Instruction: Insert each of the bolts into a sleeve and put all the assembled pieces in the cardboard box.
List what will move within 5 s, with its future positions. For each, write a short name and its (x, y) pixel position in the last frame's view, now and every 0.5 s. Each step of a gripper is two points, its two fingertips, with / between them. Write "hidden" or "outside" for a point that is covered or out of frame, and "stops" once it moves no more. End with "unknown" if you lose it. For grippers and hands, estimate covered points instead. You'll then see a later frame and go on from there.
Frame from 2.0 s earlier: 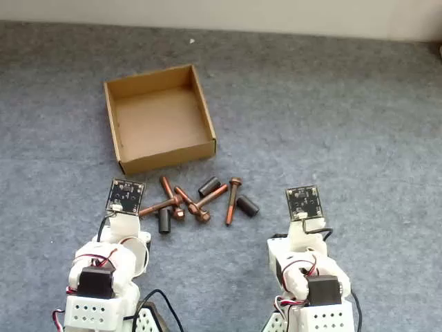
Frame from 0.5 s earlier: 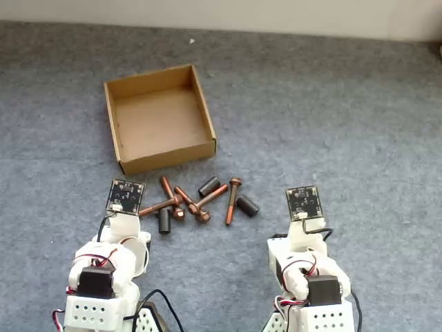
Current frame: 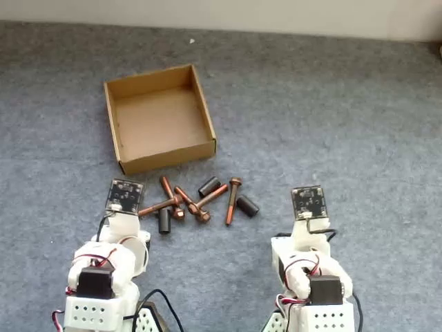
left gripper: (126, 228)/(133, 229) (110, 227)/(122, 230) (110, 227)/(121, 230) (104, 228)/(116, 231) (103, 228)/(115, 231) (102, 227)/(117, 229) (100, 213)/(124, 219) (119, 199)/(142, 214) (143, 195)/(159, 214) (155, 199)/(165, 211) (156, 198)/(162, 205)
right gripper: (294, 233)/(300, 232) (293, 221)/(312, 216) (268, 188)/(294, 176) (245, 204)/(266, 191) (242, 208)/(257, 197) (248, 196)/(260, 188) (271, 192)/(285, 189) (288, 196)/(302, 195) (290, 196)/(304, 195) (290, 198)/(304, 196) (283, 200)/(297, 198)

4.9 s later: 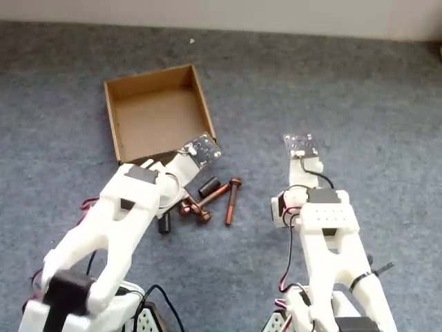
black cylindrical sleeve: hidden (262, 190) (227, 190) (205, 193) (204, 195) (205, 192) (206, 190) (201, 166) (194, 136) (186, 106) (190, 121)
copper flange bolt: hidden hidden hidden (184, 141) (201, 157) (203, 169) (206, 182) (201, 160) (194, 129) (186, 99) (191, 113)
left gripper: (157, 202)/(163, 210) (149, 183)/(157, 187) (161, 150)/(171, 153) (178, 137)/(190, 141) (191, 151)/(207, 158) (186, 161)/(210, 172) (181, 171)/(213, 185) (153, 184)/(187, 193) (119, 197)/(153, 199) (84, 211)/(119, 205) (84, 211)/(119, 205)
right gripper: (290, 202)/(304, 201) (254, 192)/(269, 187) (219, 194)/(234, 184) (196, 200)/(212, 183) (194, 205)/(210, 183) (197, 201)/(213, 180) (200, 197)/(216, 177) (194, 170)/(210, 155) (186, 138)/(202, 128) (178, 106)/(194, 101) (182, 116)/(198, 113)

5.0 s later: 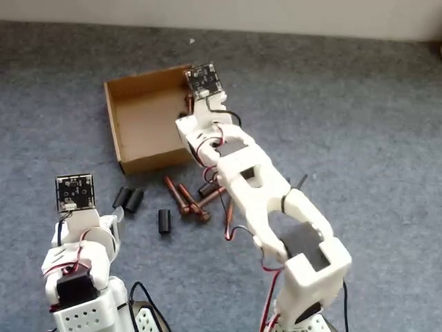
left gripper: (84, 211)/(119, 205) (84, 211)/(119, 205) (84, 211)/(119, 205) (85, 211)/(120, 206) (91, 212)/(126, 208) (117, 208)/(150, 209) (143, 205)/(175, 211) (169, 201)/(198, 211) (193, 197)/(214, 205) (216, 193)/(230, 200) (234, 185)/(242, 190)
right gripper: (182, 116)/(198, 113) (206, 152)/(224, 153) (197, 179)/(218, 183) (196, 187)/(217, 191) (210, 189)/(223, 191) (244, 194)/(257, 198) (278, 200)/(290, 204) (306, 204)/(317, 210) (311, 204)/(322, 210) (316, 204)/(327, 211) (319, 202)/(330, 210)

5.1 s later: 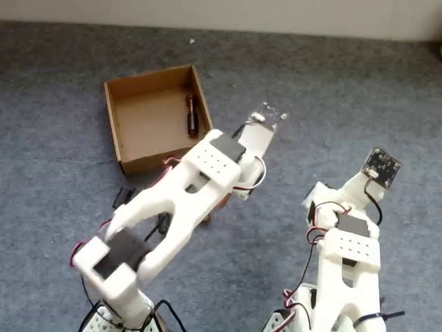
black cylindrical sleeve: hidden (286, 188) (226, 194) (195, 196) (195, 197) (194, 199) (194, 197) (200, 178) (205, 160) (184, 113) (173, 107)
copper flange bolt: (233, 189) hidden (184, 143) (176, 156) (179, 161) (181, 165) (185, 166) (194, 158) (202, 149) (183, 107) (173, 103)
left gripper: (233, 179)/(242, 184) (185, 175)/(195, 179) (179, 145)/(193, 147) (171, 156)/(186, 158) (174, 160)/(189, 162) (176, 164)/(191, 166) (170, 169)/(187, 171) (131, 182)/(158, 181) (92, 195)/(128, 190) (78, 202)/(118, 196) (78, 202)/(118, 196)
right gripper: (317, 201)/(328, 209) (277, 190)/(294, 193) (217, 197)/(233, 191) (187, 203)/(202, 190) (187, 205)/(201, 190) (186, 208)/(200, 191) (187, 205)/(201, 188) (192, 185)/(207, 171) (196, 164)/(212, 155) (175, 118)/(192, 113) (166, 109)/(182, 104)

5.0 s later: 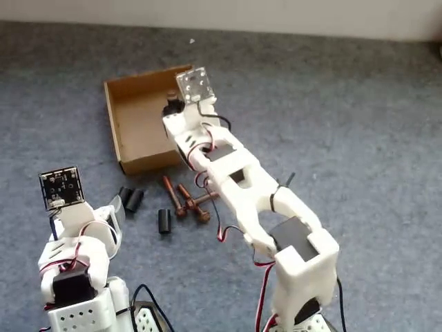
black cylindrical sleeve: (173, 107) hidden (182, 123) (182, 123) (182, 123) (182, 123) (182, 123) hidden hidden hidden hidden
copper flange bolt: (173, 103) hidden (181, 113) stops
black cylindrical sleeve: (164, 221) (164, 221) (164, 221) hidden hidden hidden (259, 194) (262, 194) (268, 196) (274, 197) (274, 197)
left gripper: (78, 202)/(118, 196) (60, 203)/(98, 192) (53, 205)/(90, 192) (51, 205)/(88, 192) (52, 205)/(89, 192) (53, 205)/(89, 192) (86, 200)/(122, 197) (119, 194)/(152, 199) (139, 191)/(165, 198) (158, 187)/(178, 196) (159, 193)/(168, 195)
right gripper: (166, 109)/(182, 104) (174, 145)/(193, 140) (156, 210)/(176, 204) (154, 223)/(174, 218) (161, 221)/(175, 217) (181, 210)/(195, 205) (226, 201)/(241, 199) (254, 198)/(270, 199) (260, 199)/(275, 200) (265, 200)/(281, 201) (265, 200)/(281, 201)

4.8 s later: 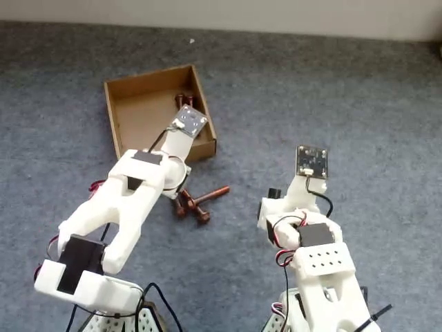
copper flange bolt: (173, 196) (157, 207) (154, 211) (153, 213) (153, 213) (153, 213) hidden hidden hidden hidden hidden
left gripper: (166, 190)/(175, 193) (149, 196)/(158, 198) (140, 193)/(152, 203) (133, 191)/(143, 211) (139, 192)/(142, 222) (153, 195)/(155, 228) (162, 195)/(164, 225) (170, 194)/(172, 221) (167, 196)/(171, 221) (164, 197)/(170, 220) (162, 199)/(170, 220)

